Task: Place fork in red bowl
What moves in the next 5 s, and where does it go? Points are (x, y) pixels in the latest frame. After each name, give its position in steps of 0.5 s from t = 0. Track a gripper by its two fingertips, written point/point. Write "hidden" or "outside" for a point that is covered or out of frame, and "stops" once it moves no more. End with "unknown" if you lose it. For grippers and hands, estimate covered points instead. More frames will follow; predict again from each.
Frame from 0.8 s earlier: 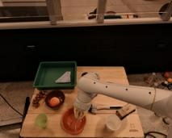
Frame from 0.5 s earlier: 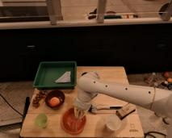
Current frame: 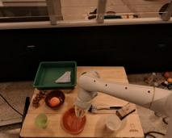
metal fork: (78, 122) (80, 121) (77, 120) (76, 119) stops
robot's right gripper: (83, 119)/(76, 117) (88, 120)/(72, 116) (87, 118)/(67, 114) (87, 117)/(66, 112) stops

